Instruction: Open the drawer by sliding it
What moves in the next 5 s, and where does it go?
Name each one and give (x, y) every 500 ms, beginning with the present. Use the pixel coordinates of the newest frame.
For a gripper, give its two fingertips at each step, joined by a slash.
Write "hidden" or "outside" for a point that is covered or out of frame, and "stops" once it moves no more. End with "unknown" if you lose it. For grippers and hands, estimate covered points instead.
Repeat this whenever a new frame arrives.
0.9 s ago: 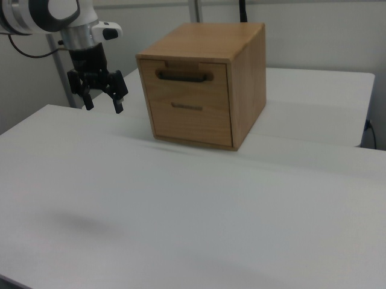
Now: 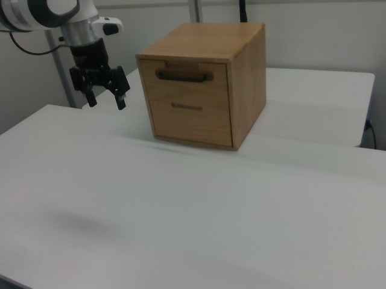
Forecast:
wooden drawer with black handle: (185, 83) (185, 83) (185, 83) (185, 83) (185, 83) (185, 83) (185, 83) (185, 83) (185, 83) (185, 84) (179, 90)
gripper: (122, 108)/(96, 106) (119, 114)/(104, 105) (132, 108)/(133, 90) (146, 93)/(154, 69) (159, 87)/(166, 62) (172, 86)/(176, 68) (175, 82)/(176, 77) (179, 82)/(181, 74) (181, 82)/(182, 77) (180, 82)/(181, 78) (169, 90)/(170, 86)

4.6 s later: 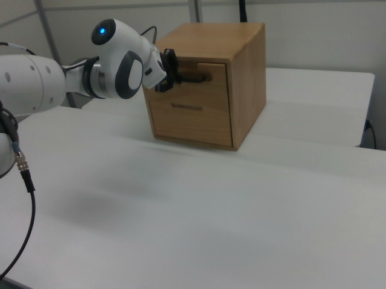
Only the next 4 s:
wooden drawer with black handle: (185, 84) (178, 91) (171, 98) stops
gripper: (179, 83)/(180, 78) (167, 92)/(168, 87) (150, 97)/(152, 91) (141, 98)/(144, 88) (126, 101)/(137, 76) (106, 108)/(102, 91) (94, 119)/(70, 116) (117, 124)/(89, 126) (123, 118)/(96, 121)

